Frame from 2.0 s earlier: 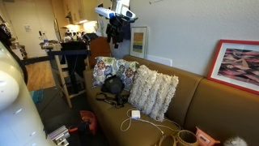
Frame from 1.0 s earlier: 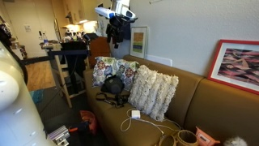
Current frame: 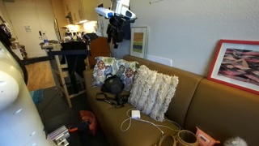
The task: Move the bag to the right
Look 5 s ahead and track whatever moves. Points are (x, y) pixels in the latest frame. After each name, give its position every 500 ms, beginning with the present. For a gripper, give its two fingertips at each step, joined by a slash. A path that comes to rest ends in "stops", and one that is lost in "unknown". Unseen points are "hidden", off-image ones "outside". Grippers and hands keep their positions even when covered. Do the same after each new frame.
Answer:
gripper: (116, 48)/(110, 43) (115, 48)/(110, 43) (115, 48)/(111, 43) (118, 46)/(114, 41) (134, 48)/(130, 44) (171, 62)/(165, 56) (198, 65)/(188, 58) (198, 70)/(188, 62) (190, 86)/(181, 77) (188, 89)/(179, 82) (178, 113)/(169, 104)

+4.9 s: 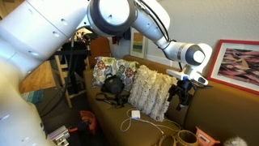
gripper: (178, 110)/(169, 102) (176, 113)/(168, 105) (176, 116)/(170, 108) (182, 114)/(176, 106) (187, 112)/(181, 104) (185, 116)/(179, 108) (178, 127)/(172, 119) (176, 128)/(171, 121) (179, 118)/(175, 112) (180, 110)/(176, 105) (176, 118)/(172, 113)

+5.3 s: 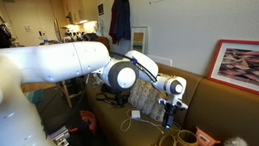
gripper: (166, 132)/(164, 127) (163, 141)/(161, 136) (168, 134)/(166, 130) (175, 121)/(175, 116) (186, 114)/(187, 107) (187, 125)/(189, 117) (182, 132)/(185, 125) (177, 139)/(180, 132) (178, 126)/(182, 119) (179, 125)/(183, 118) (178, 134)/(183, 129)

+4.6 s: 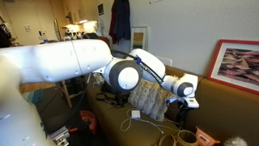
gripper: (179, 127)/(183, 121) (178, 135)/(183, 130) (173, 142)/(179, 138) outside/(175, 144) (172, 138)/(178, 134) (170, 125)/(174, 122) (170, 125)/(174, 122) (181, 125)/(187, 119) (186, 133)/(194, 126) (182, 136)/(191, 131) (181, 138)/(191, 133)

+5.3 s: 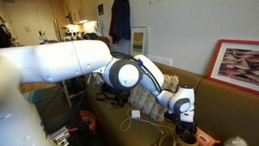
gripper: (182, 139)/(191, 133) (185, 135)/(195, 130) (188, 133)/(198, 127) (190, 132)/(200, 126) (188, 134)/(198, 129) (186, 136)/(197, 132) (184, 138)/(195, 134) (179, 142)/(191, 139) (175, 143)/(187, 141) (176, 144)/(184, 144) (179, 144)/(181, 144)

